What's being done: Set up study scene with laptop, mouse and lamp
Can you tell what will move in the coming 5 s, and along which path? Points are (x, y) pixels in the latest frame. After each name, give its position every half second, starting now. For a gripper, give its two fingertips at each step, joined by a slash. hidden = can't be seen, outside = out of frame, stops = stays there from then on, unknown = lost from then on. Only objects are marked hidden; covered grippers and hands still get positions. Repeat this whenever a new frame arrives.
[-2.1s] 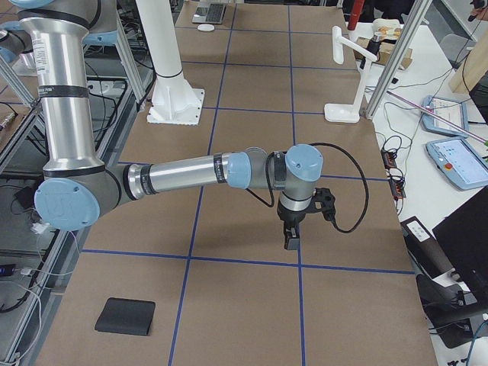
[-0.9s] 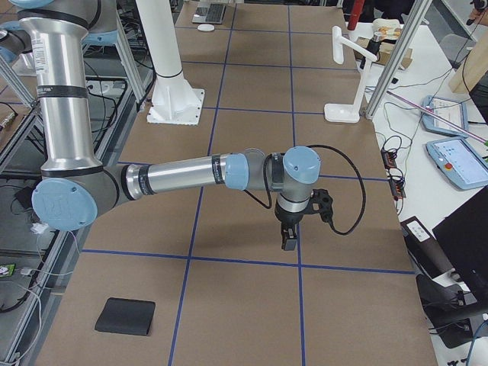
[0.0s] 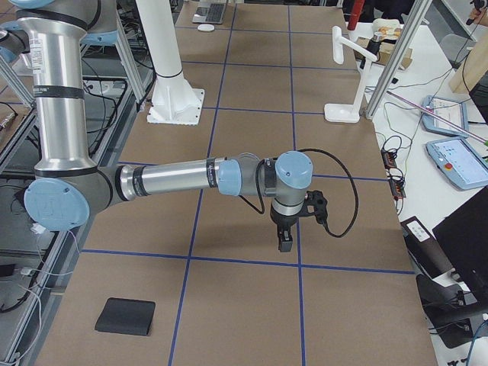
grey laptop: (213, 11) (222, 10) (230, 9) (239, 8) (250, 15) (260, 23) (265, 48) (271, 66) (279, 77) (288, 87) (291, 94)
robot's left gripper: outside outside outside outside outside outside (282, 10)/(283, 10) (286, 33)/(287, 33) (293, 46)/(295, 46) (301, 55)/(302, 54) (304, 64)/(305, 63)

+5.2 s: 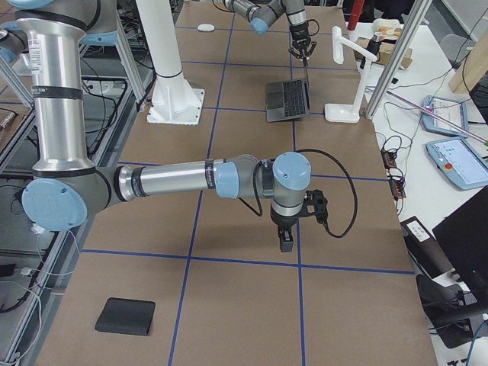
robot's left gripper: (304, 65)/(305, 65) (304, 67)/(306, 67) (297, 66)/(310, 62) (283, 53)/(300, 49) (272, 42)/(287, 41) (269, 31)/(282, 34) (270, 17)/(278, 23) outside/(277, 7) outside outside outside
robot's right gripper: (280, 220)/(284, 247) (280, 220)/(284, 247) (280, 220)/(284, 247) (280, 220)/(284, 246) (278, 221)/(282, 248) (278, 221)/(282, 248) (278, 221)/(282, 248) (277, 222)/(280, 248) (265, 222)/(268, 249) (240, 231)/(240, 258) (202, 254)/(200, 283)

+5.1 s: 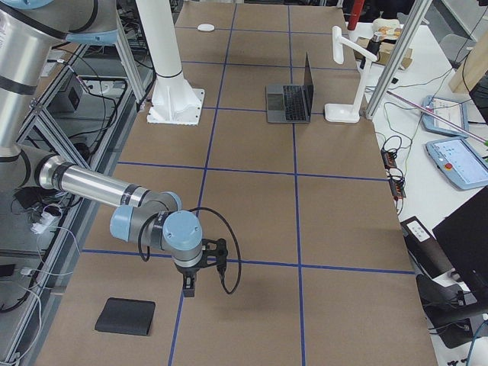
robot's right gripper: (195, 260)/(193, 288) (176, 280)/(177, 310) (178, 283)/(173, 314) (178, 304)/(155, 329) (175, 313)/(148, 335) (170, 324)/(143, 341) (177, 329)/(144, 341) (181, 319)/(149, 325) (169, 322)/(138, 329) (157, 323)/(128, 332) (152, 325)/(126, 333)

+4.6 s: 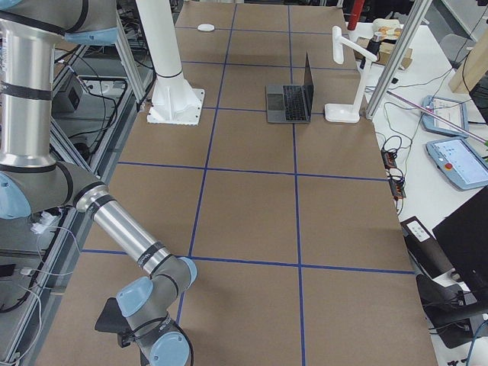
black mouse pad: (125, 316) (125, 316) (125, 316) (125, 316) (125, 316) (125, 316) (124, 316) (124, 316) (134, 310) (148, 302) (164, 293)
robot's right gripper: (155, 324)/(127, 332) (153, 325)/(127, 333) (159, 327)/(134, 334) (156, 327)/(132, 334) (150, 327)/(127, 334) (148, 332)/(126, 339) (147, 332)/(128, 338) (146, 332)/(130, 337) (141, 333)/(141, 333) (151, 324)/(151, 325) (175, 302)/(175, 302)

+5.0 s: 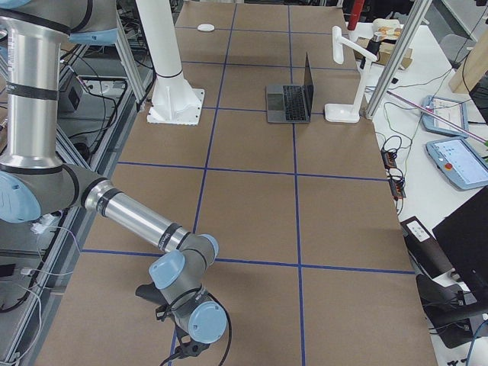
black mouse pad: (162, 294) (200, 271) (238, 247) (260, 214) (270, 174) (273, 150) (267, 146) (267, 149) (268, 153) (269, 156) (270, 157)
robot's right gripper: (172, 304)/(172, 304) (206, 281)/(206, 281) (239, 245)/(239, 245) (271, 196)/(271, 196) (280, 150)/(280, 150) (264, 127)/(264, 127) (265, 130)/(265, 130) (275, 136)/(275, 136) (283, 144)/(283, 144) (286, 151)/(286, 151) (289, 151)/(286, 152)

